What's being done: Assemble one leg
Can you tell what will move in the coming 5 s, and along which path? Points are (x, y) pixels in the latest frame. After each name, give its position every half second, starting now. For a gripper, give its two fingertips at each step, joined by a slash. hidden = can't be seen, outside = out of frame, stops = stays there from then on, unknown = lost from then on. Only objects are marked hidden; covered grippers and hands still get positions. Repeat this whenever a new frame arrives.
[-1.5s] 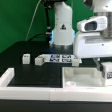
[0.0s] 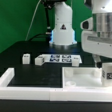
robot gripper: (99, 67)/(111, 74) (95, 71)/(111, 71) (101, 71)/(111, 70) (102, 70)/(111, 71) (104, 69)/(111, 73) (102, 69)/(111, 73) (99, 68)/(111, 73) (99, 69)/(111, 72) (100, 70)/(111, 72) (101, 70)/(111, 72) (103, 69)/(111, 74)

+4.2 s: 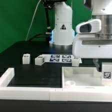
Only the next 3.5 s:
white table leg with markers: (107, 74) (107, 75) (107, 75) (108, 75) (108, 75) (106, 74) (101, 72) (92, 71)
white square tabletop: (87, 79) (88, 79) (88, 79) (88, 79) (88, 79) (87, 78) (82, 76) (78, 75)
robot gripper: (100, 71)/(111, 71) (102, 70)/(111, 73) (102, 69)/(111, 74) (99, 71)/(111, 73) (96, 73)/(111, 72) (97, 72)/(111, 72) (94, 69)/(107, 72) (86, 67)/(98, 73)

